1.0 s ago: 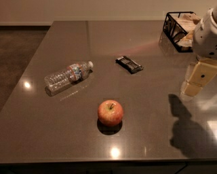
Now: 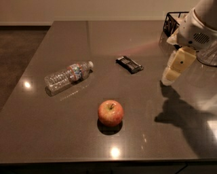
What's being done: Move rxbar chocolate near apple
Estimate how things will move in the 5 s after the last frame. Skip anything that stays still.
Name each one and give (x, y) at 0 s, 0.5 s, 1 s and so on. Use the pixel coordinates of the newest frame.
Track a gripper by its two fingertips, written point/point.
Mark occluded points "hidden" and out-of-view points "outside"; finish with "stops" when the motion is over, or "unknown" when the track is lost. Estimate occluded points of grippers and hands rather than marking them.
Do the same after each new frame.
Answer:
black rxbar chocolate bar: (129, 65) (129, 65) (129, 65) (129, 65) (129, 65) (129, 65) (128, 65) (128, 65) (132, 65) (132, 73) (132, 86)
robot gripper: (166, 83)/(169, 41) (149, 77)/(157, 43) (131, 72)/(146, 45) (127, 74)/(142, 50) (125, 76)/(139, 55) (124, 77)/(137, 58) (125, 73)/(133, 61) (127, 70)/(131, 63) (131, 70)/(134, 64) (134, 79)/(136, 72) (136, 92)/(137, 84)

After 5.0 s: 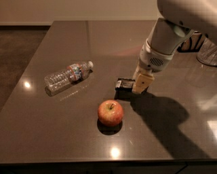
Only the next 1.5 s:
black rxbar chocolate bar: (132, 86) (132, 94) (132, 99) (132, 101)
robot gripper: (136, 92)/(137, 84) (137, 101)/(138, 91) (137, 106)/(137, 95) (137, 108)/(137, 96)

